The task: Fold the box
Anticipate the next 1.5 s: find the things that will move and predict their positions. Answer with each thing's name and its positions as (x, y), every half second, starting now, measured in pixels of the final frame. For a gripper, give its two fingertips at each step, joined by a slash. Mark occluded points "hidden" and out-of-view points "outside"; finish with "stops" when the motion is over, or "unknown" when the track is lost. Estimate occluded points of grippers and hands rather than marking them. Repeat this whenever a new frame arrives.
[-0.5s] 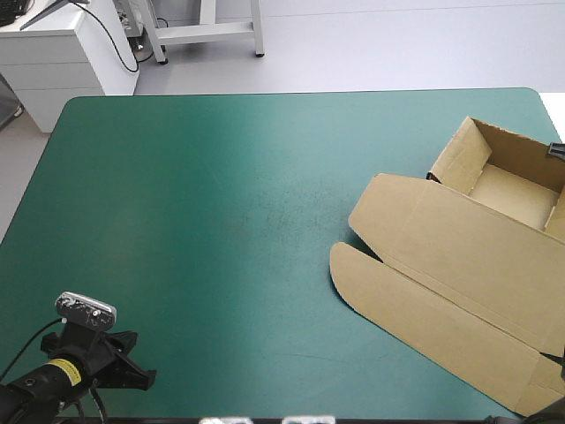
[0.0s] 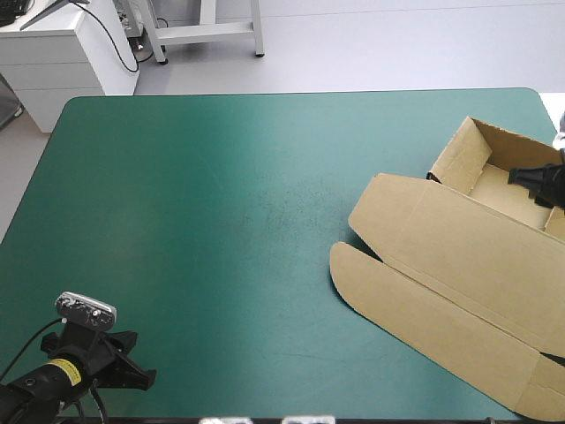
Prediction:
right gripper: (532, 193)/(563, 208) (496, 286)/(563, 292) (482, 322)/(554, 327) (474, 344)/(547, 348)

